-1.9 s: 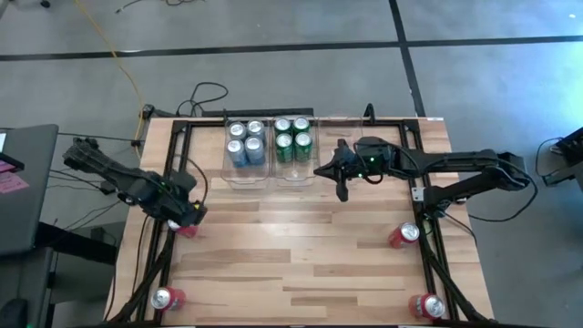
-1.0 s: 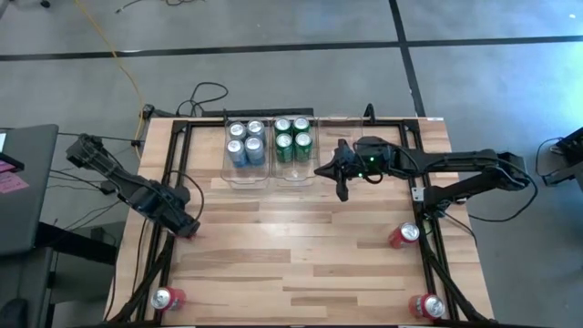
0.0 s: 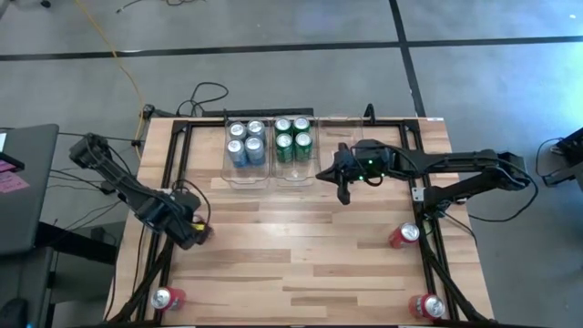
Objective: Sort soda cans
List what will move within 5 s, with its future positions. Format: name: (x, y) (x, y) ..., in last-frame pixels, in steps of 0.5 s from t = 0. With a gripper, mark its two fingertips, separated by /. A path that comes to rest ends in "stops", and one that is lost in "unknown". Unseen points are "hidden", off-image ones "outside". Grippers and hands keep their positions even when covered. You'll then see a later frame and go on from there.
red soda can: (197, 230) (231, 227) (252, 226) hidden (297, 225) (296, 224) (295, 223) (297, 223) (299, 223) (302, 223) (320, 196)
robot's left gripper: (189, 221)/(203, 230) (226, 223)/(239, 234) (270, 217)/(278, 233) (292, 214)/(297, 231) (297, 210)/(302, 232) (288, 212)/(291, 234) (277, 214)/(281, 235) (284, 216)/(288, 238) (289, 217)/(293, 239) stops
robot's right gripper: (316, 177)/(316, 176) (322, 184)/(322, 183) (332, 203)/(332, 202) (342, 204)/(342, 203) (336, 210)/(335, 205) (317, 220)/(316, 199) (299, 227)/(298, 203) (294, 231)/(291, 207) (295, 231)/(293, 208) (297, 232)/(295, 214) (315, 221)/(313, 203)

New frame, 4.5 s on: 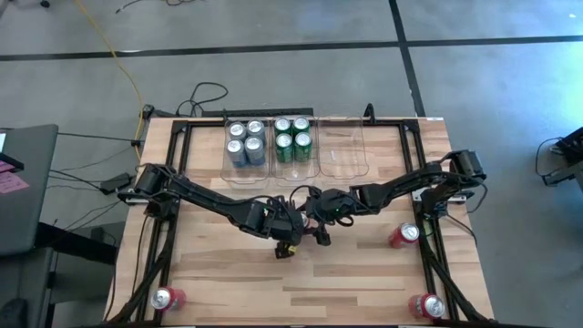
red soda can: (302, 223) (320, 196) (338, 168) (347, 144) (345, 139) (343, 134) (344, 142) (341, 142) (335, 138) (329, 134) (330, 134)
robot's left gripper: (291, 215)/(295, 237) (289, 214)/(295, 235) (288, 214)/(294, 235) (290, 209)/(297, 230) (293, 209)/(302, 230) (280, 213)/(292, 232) (273, 210)/(285, 228) (274, 203)/(285, 221) (267, 211)/(277, 228) (262, 216)/(273, 233) (264, 218)/(275, 235)
robot's right gripper: (297, 232)/(295, 214) (315, 221)/(313, 203) (342, 169)/(345, 151) (343, 148)/(350, 133) (336, 137)/(345, 123) (336, 134)/(345, 122) (337, 142)/(346, 131) (334, 142)/(343, 131) (323, 140)/(331, 130) (320, 130)/(330, 119) (321, 125)/(334, 113)

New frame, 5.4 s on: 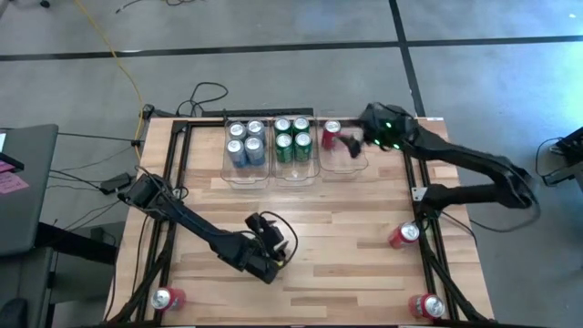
red soda can: (404, 235) (404, 235) (404, 235) (403, 235) (396, 235) (386, 235) (378, 217) (366, 179) (361, 135) (351, 130) (347, 133)
robot's left gripper: (276, 222)/(288, 241) (317, 233)/(321, 257) (321, 221)/(325, 244) (319, 228)/(321, 251) (319, 227)/(321, 250) (318, 223)/(321, 246) (303, 212)/(309, 233) (298, 211)/(306, 230) (294, 211)/(303, 230) stops
robot's right gripper: (335, 135)/(347, 121) (381, 207)/(384, 189) (401, 224)/(408, 209) (404, 237)/(415, 225) (400, 243)/(413, 229) (383, 242)/(392, 227) (376, 230)/(384, 215) (369, 188)/(378, 172) (360, 136)/(373, 124) (345, 133)/(356, 123) (342, 137)/(354, 128)

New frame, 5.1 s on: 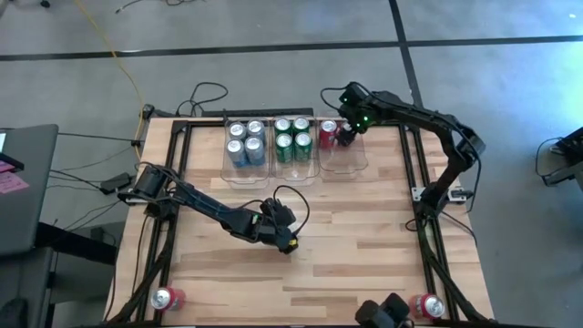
robot's left gripper: (290, 212)/(300, 230) (293, 214)/(303, 233) (293, 217)/(302, 237) (306, 224)/(312, 246) (334, 240)/(332, 263) (356, 249)/(350, 271) (354, 252)/(346, 273) (350, 251)/(342, 272) (351, 246)/(343, 266) stops
robot's right gripper: (342, 138)/(354, 127) (344, 134)/(359, 124) (357, 126)/(373, 114) (381, 187)/(392, 170) (377, 207)/(386, 189) (384, 253)/(393, 236) (404, 285)/(417, 270) (422, 303)/(442, 291) (420, 308)/(442, 297) (420, 313)/(442, 302) (416, 322)/(437, 310)

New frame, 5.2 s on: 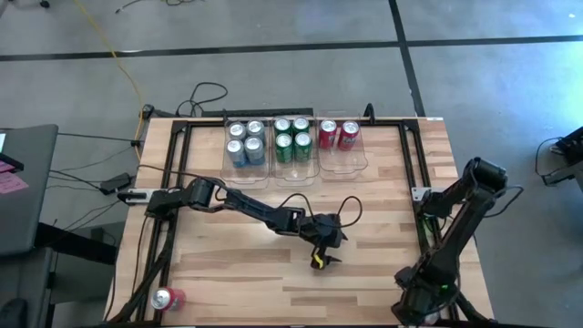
red soda can: (423, 310) (404, 283) (387, 263) (371, 245) (362, 225) (356, 204) (351, 181) (351, 147) (339, 147) (327, 154) (328, 155)
robot's left gripper: (347, 241)/(341, 261) (342, 238)/(338, 259) (335, 233)/(332, 254) (299, 202)/(303, 224) (288, 194)/(294, 215) (286, 194)/(292, 216) (285, 192)/(291, 213) (284, 187)/(291, 208) (281, 188)/(288, 208) (276, 187)/(285, 207) (270, 188)/(279, 207)
robot's right gripper: (413, 319)/(433, 306) (400, 290)/(415, 275) (373, 259)/(385, 243) (358, 239)/(370, 224) (347, 228)/(358, 212) (335, 216)/(345, 199) (346, 181)/(359, 167) (349, 148)/(364, 136) (326, 147)/(340, 135) (320, 154)/(334, 144) (321, 148)/(337, 136)

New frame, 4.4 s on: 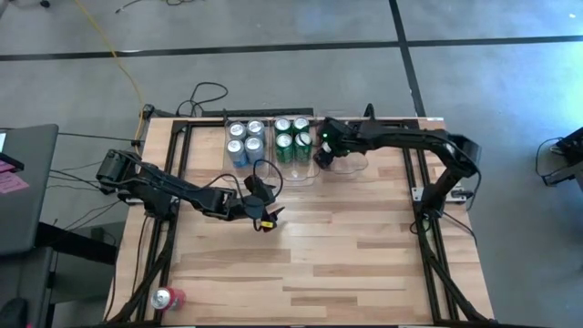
red soda can: (168, 299) (168, 299) (168, 299) (168, 299) (168, 299) (168, 299) (168, 299) (167, 299) (166, 300) (164, 299) (172, 287)
robot's left gripper: (276, 187)/(285, 207) (274, 188)/(282, 207) (235, 202)/(243, 222) (212, 240)/(219, 256) (212, 265)/(218, 283) (225, 274)/(230, 295) (197, 287)/(201, 309) (170, 289)/(177, 311) (165, 292)/(173, 313) (160, 293)/(165, 316) (160, 284)/(165, 304)
robot's right gripper: (321, 154)/(334, 144) (320, 150)/(336, 139) (321, 148)/(335, 134) (324, 188)/(332, 165) (319, 222)/(324, 197) (312, 236)/(316, 211) (302, 220)/(310, 198) (300, 206)/(310, 185) stops

